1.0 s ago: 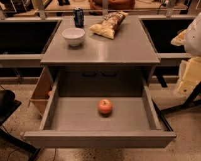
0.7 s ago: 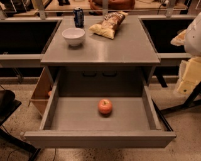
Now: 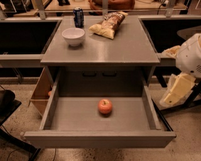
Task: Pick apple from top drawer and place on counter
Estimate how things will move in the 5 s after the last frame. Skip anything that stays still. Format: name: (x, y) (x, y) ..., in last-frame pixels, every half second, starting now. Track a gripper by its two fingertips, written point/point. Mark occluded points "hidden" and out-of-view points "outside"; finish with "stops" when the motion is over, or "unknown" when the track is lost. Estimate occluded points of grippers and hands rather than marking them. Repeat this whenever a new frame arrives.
red apple: (105, 106) (105, 106) (105, 106) (105, 106) (105, 106) (105, 106) (105, 106) (105, 106) (103, 105) (107, 94) (114, 72)
robot gripper: (162, 104)/(162, 54) (144, 111)/(151, 70) (133, 107)/(144, 72) (125, 110)/(134, 77) (117, 113)/(125, 82) (110, 116)/(117, 87) (105, 118)/(110, 91) (101, 116)/(104, 95) (97, 111)/(99, 97) (100, 100)/(103, 87) (107, 76)/(110, 64)

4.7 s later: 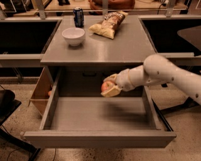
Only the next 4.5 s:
red apple: (109, 88) (117, 64) (123, 47) (129, 39) (131, 43) stops
robot gripper: (102, 94)/(104, 81) (109, 67)/(112, 56) (115, 49)/(119, 41) (120, 39)/(125, 34) (122, 42)/(127, 38) (123, 43)/(127, 38) (123, 43)/(128, 38) (123, 43)/(128, 38) (122, 39)/(132, 28) (121, 35)/(136, 19)

